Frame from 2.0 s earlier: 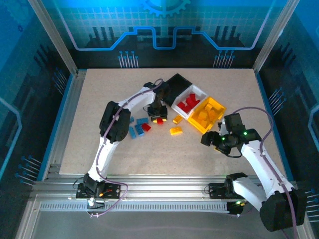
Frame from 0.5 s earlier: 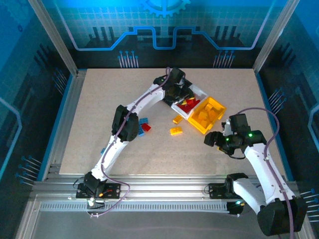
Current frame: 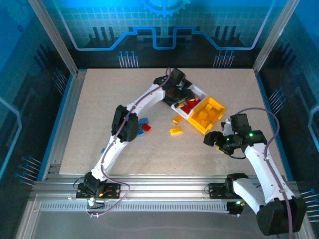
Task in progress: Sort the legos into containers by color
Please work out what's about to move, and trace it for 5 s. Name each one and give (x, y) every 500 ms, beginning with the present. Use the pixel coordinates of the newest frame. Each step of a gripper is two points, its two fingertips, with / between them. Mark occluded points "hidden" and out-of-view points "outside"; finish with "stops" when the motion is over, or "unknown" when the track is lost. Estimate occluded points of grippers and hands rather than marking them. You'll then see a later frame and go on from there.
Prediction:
red lego brick: (146, 127) (146, 127) (146, 127) (146, 127) (149, 127) (156, 122) (178, 102) (187, 98) (187, 102) stops
robot's left gripper: (183, 105)/(192, 100) (149, 114)/(160, 111) (121, 121)/(132, 116) (111, 127)/(122, 121) (109, 129)/(120, 123) (110, 131)/(121, 125) (116, 132)/(127, 126) (119, 135)/(136, 129) (119, 122)/(136, 118) (119, 125)/(135, 119) (122, 127)/(136, 118)
robot's right gripper: (205, 142)/(216, 147) (188, 147)/(200, 149) (148, 132)/(159, 127) (142, 128)/(151, 123) (143, 128)/(151, 124) (151, 129)/(156, 127) (174, 98)/(180, 98) (183, 97)/(191, 98) (184, 104)/(194, 105) (179, 116)/(190, 116) (178, 119)/(189, 120)

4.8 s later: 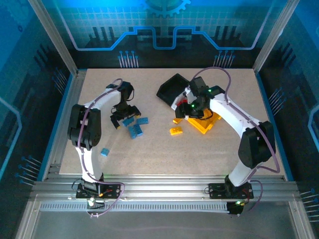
blue lego brick: (128, 121) (128, 121) (132, 116) (146, 102) (164, 93) (174, 91) (177, 92) stops
blue lego brick: (143, 121) (143, 121) (143, 121) (143, 121) (143, 121) (143, 121) (143, 121) (143, 121) (143, 121) (146, 119) (155, 109)
robot's left gripper: (121, 127)/(136, 119) (123, 127)/(134, 120) (125, 125)/(134, 119) (142, 107)/(151, 101) (167, 93)/(174, 86) (164, 98)/(174, 89) (136, 117)/(152, 114) (133, 119)/(149, 118) (135, 121)/(149, 120) (139, 122)/(149, 122) (150, 115)/(159, 111)
robot's right gripper: (178, 117)/(188, 117) (180, 121)/(190, 122) (186, 124)/(197, 125) (194, 124)/(204, 126) (200, 127)/(211, 130) (200, 129)/(210, 132) (195, 132)/(205, 135) (195, 137)/(205, 139) (194, 137)/(205, 139) (195, 136)/(205, 138) (199, 135)/(209, 138)

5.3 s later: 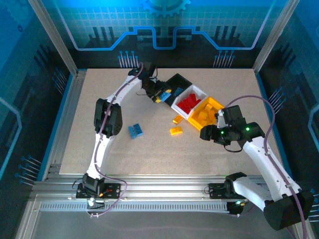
blue lego brick: (164, 96) (171, 89) (173, 88) stops
blue lego brick: (132, 132) (132, 132) (132, 132) (132, 132) (132, 132) (132, 132) (131, 133) (131, 131) (145, 110) (168, 91) (172, 97)
robot's left gripper: (161, 100)/(168, 93) (169, 93)/(175, 85) (167, 95)/(175, 84) (138, 115)/(154, 108) (123, 135)/(135, 129) (126, 134)/(135, 130) (127, 133)/(133, 131) (128, 132)/(131, 131) (139, 107)/(142, 104) (170, 87)/(172, 84) (168, 92)/(174, 84)
robot's right gripper: (202, 135)/(212, 138) (201, 135)/(211, 138) (201, 134)/(211, 137) (195, 141)/(205, 144) (192, 147)/(201, 149) (194, 149)/(204, 151) (195, 149)/(204, 151) (195, 149)/(205, 151) (202, 142)/(211, 146) (203, 137)/(212, 141) (204, 138)/(213, 142)

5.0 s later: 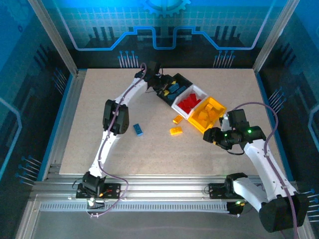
blue lego brick: (138, 130) (138, 130) (138, 130) (138, 130) (147, 120) (161, 104) (173, 91) stops
robot's left gripper: (168, 92)/(174, 84) (142, 112)/(158, 104) (134, 129)/(150, 123) (133, 133)/(144, 129) (135, 132)/(140, 130) (161, 97)/(165, 93) (168, 92)/(173, 84) (133, 113)/(146, 106) (105, 147)/(117, 135) (105, 154)/(114, 141) (103, 160)/(112, 147)
robot's right gripper: (204, 138)/(213, 142) (202, 141)/(211, 145) (202, 144)/(212, 149) (201, 145)/(210, 150) (200, 139)/(209, 143) (201, 139)/(211, 143) (202, 133)/(212, 138) (196, 132)/(205, 136) (183, 137)/(193, 140) (184, 140)/(193, 142) (184, 140)/(193, 142)

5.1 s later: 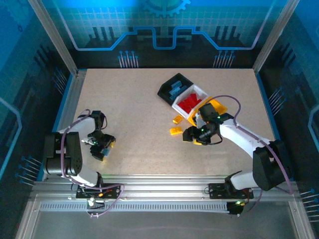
small blue lego brick: (105, 152) (107, 151) (106, 151) (106, 151) (116, 135) (150, 102) (144, 116) (141, 120) (141, 120) (140, 120) (149, 110)
robot's left gripper: (104, 158)/(112, 147) (106, 155)/(111, 147) (103, 157)/(109, 148) (103, 156)/(106, 150) (110, 139)/(113, 133) (160, 88)/(164, 83) (165, 93)/(170, 87) (136, 114)/(147, 112) (135, 120)/(146, 120) (137, 119)/(144, 120) (145, 112)/(150, 111)
robot's right gripper: (184, 140)/(194, 142) (186, 141)/(195, 143) (185, 142)/(195, 144) (186, 143)/(195, 145) (189, 140)/(199, 143) (201, 137)/(210, 142) (203, 138)/(212, 143) (194, 140)/(204, 144) (193, 140)/(202, 144) (193, 139)/(203, 142) (195, 137)/(205, 140)

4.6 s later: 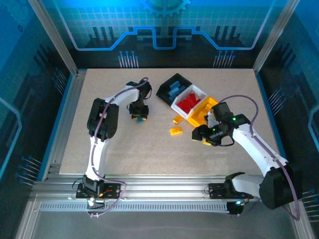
small blue lego brick: (140, 120) (151, 107) (168, 90) hidden hidden hidden hidden hidden hidden hidden hidden
yellow lego brick: (178, 119) (178, 119) (178, 119) (178, 119) (178, 119) (178, 119) (178, 119) (176, 120) (182, 118) (195, 114) (202, 112)
robot's left gripper: (138, 119)/(143, 120) (148, 107)/(153, 105) (165, 91)/(169, 87) (166, 92)/(172, 86) (170, 112)/(178, 112) (173, 117)/(181, 120) (173, 117)/(181, 121) (175, 117)/(180, 119) (165, 114)/(170, 114) (183, 103)/(188, 101) (204, 112)/(212, 109)
robot's right gripper: (193, 138)/(202, 142) (196, 136)/(206, 140) (199, 133)/(208, 138) (202, 133)/(211, 137) (202, 137)/(211, 142) (204, 140)/(213, 145) (204, 140)/(213, 145) (203, 138)/(213, 143) (200, 130)/(209, 136) (207, 124)/(216, 130) (212, 130)/(220, 136)

